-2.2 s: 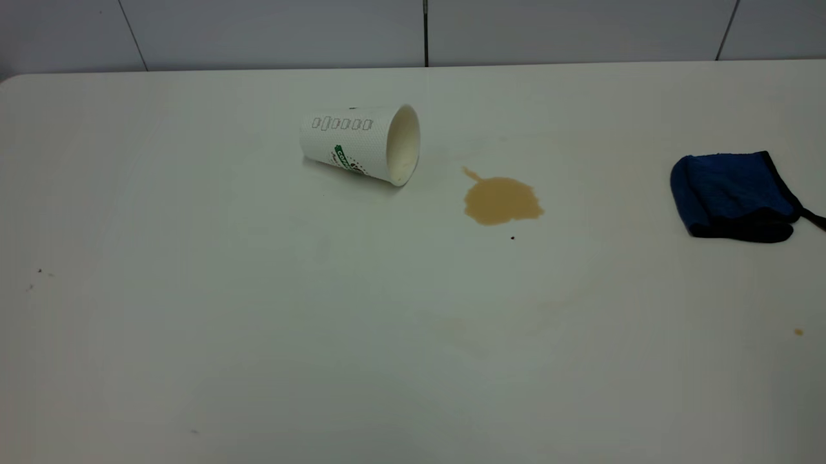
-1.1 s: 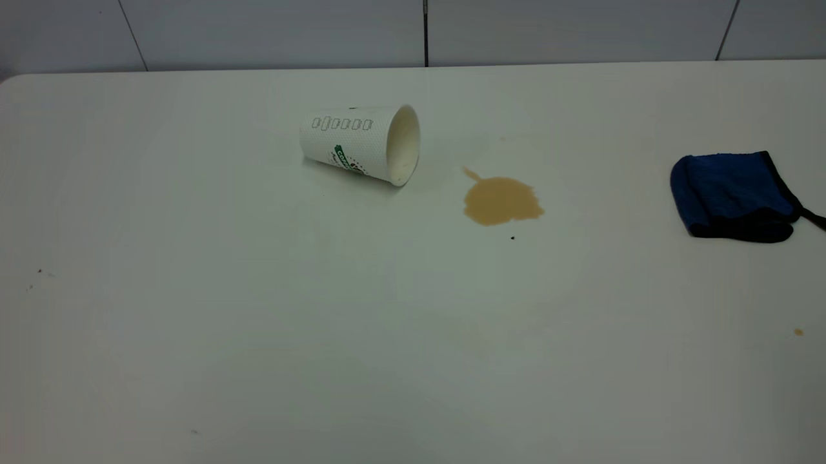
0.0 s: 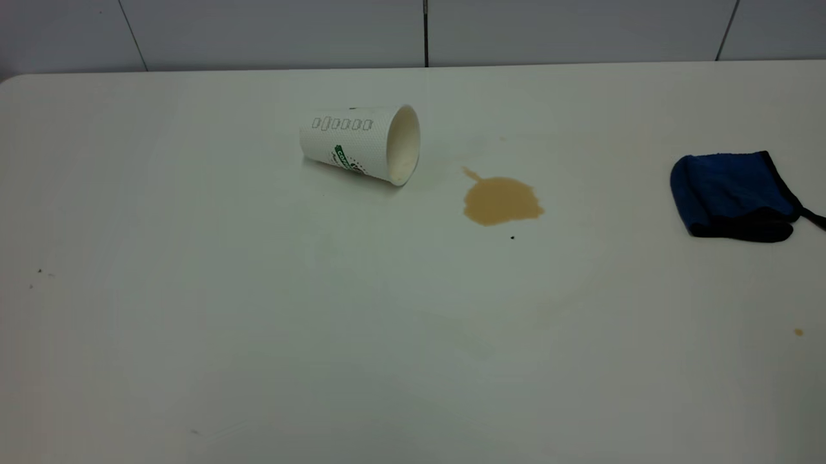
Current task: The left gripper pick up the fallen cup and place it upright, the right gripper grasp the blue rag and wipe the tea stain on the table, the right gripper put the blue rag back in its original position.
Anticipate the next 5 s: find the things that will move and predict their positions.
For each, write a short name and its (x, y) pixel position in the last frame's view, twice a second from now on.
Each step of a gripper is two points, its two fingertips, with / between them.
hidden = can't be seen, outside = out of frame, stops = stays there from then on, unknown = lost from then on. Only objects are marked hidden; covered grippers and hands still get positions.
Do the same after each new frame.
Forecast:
white paper cup: (363, 143) (363, 143) (363, 143) (363, 143) (363, 143) (363, 143) (363, 143) (350, 135) (334, 97) (305, 34) (258, 70)
robot's left gripper: outside outside outside outside (295, 45)/(335, 93) (361, 97)/(397, 137) (379, 94)/(412, 134) (360, 96)/(388, 135) (333, 80)/(334, 81) outside (216, 23)/(216, 24)

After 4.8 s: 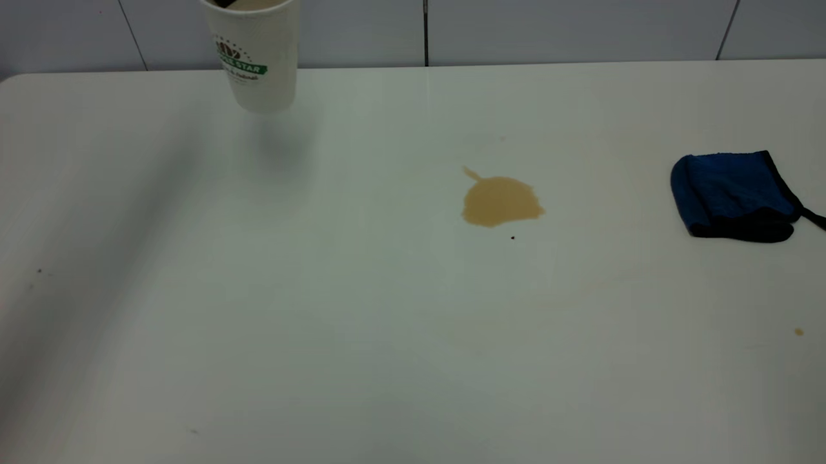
white paper cup: (256, 48) (268, 110) (292, 134) (288, 139) stops
robot's left gripper: outside (244, 85)/(244, 85) (266, 111)/(273, 113) (240, 75)/(282, 83) outside outside outside outside outside outside outside

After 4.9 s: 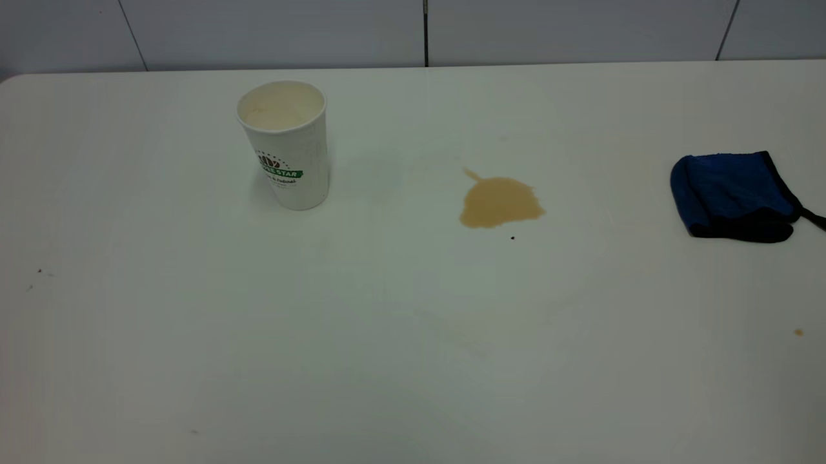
robot's right gripper: outside outside outside outside outside outside (726, 160)/(793, 151) (684, 190)/(739, 180) (713, 182)/(769, 173) (724, 195)/(772, 190) (722, 197)/(726, 197)

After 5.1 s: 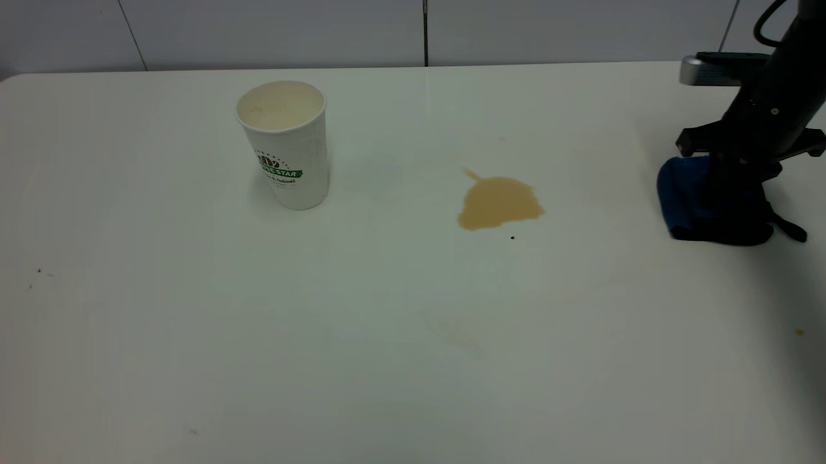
blue rag with black trim: (716, 202) (566, 230) (465, 221) (495, 174) (461, 202) (487, 203) (591, 169) (684, 166) (702, 166) stops
robot's right gripper: (711, 199)/(715, 199) (554, 229)/(558, 228) (448, 216)/(451, 215) (531, 148)/(534, 147) (539, 180)/(542, 179) (408, 188)/(412, 186) (585, 146)/(588, 145) (707, 149)/(713, 148) (696, 147)/(747, 137) outside outside

